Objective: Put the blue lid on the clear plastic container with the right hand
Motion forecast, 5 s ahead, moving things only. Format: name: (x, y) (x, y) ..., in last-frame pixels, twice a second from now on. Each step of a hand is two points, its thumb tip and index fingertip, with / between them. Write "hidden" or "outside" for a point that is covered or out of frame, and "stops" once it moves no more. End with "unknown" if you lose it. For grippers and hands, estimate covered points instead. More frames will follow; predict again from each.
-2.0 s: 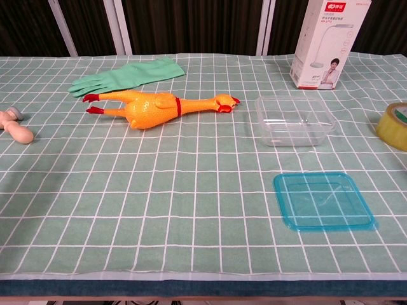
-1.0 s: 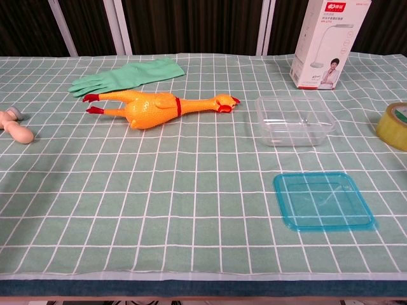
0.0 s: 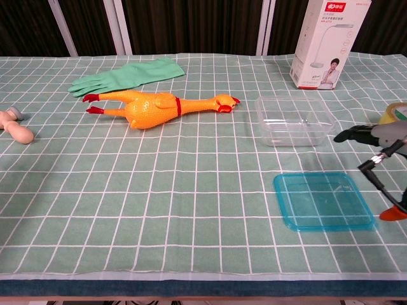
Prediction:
right robot hand: (381, 217)/(336, 140) (348, 217)/(310, 143) (339, 230)/(313, 158) (328, 233)/(306, 165) (329, 233)/(308, 166) (330, 233)/(309, 169) (329, 234)/(309, 171) (327, 234)/(307, 172) (326, 234)/(306, 172) stops

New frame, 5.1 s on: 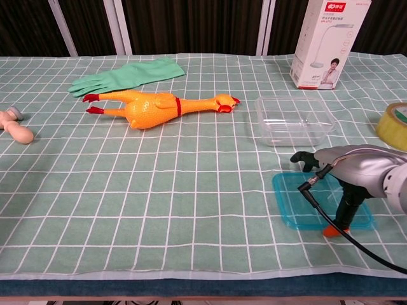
blue translucent lid: (322, 200) (320, 199) (327, 188) (360, 144) (364, 92) (338, 83) (314, 91) (301, 101) (295, 107) (295, 109) (293, 111)
right robot hand: (324, 233)/(305, 171) (322, 232)/(303, 170) (329, 223)/(309, 158) (364, 182)/(340, 112) (364, 121)/(335, 67) (339, 106)/(321, 64) (316, 113)/(300, 74) (302, 123)/(288, 83) (295, 129)/(283, 89) (295, 130)/(283, 91) (293, 132)/(281, 93)

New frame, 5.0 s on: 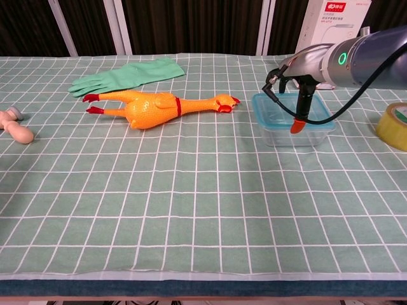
right robot hand: (293, 132)/(281, 93) (295, 132)/(284, 93) (296, 132)/(285, 93) (299, 133)/(287, 95) (301, 132)/(289, 94) (300, 133)/(289, 95) (305, 133)/(287, 97) (319, 115)/(304, 78) (323, 87)/(319, 72) (325, 79)/(324, 75) (329, 79)/(331, 75)

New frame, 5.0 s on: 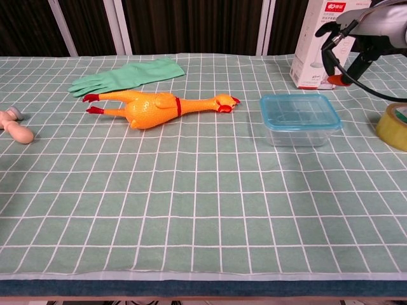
right robot hand: (329, 79)/(331, 75) (332, 107)/(334, 102) (324, 118)/(326, 114) (325, 127)/(327, 123) (323, 129)/(324, 125) (318, 110)/(320, 106) (312, 79)/(315, 75) (308, 89)/(310, 86) (309, 93)/(312, 90) (310, 96)/(312, 93) (309, 98)/(311, 95)

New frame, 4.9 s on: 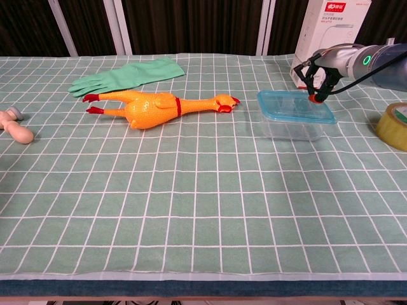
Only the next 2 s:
right robot hand: (309, 98)/(312, 95) (307, 101)/(309, 97) (307, 102)/(308, 98) (320, 73)/(314, 38) outside

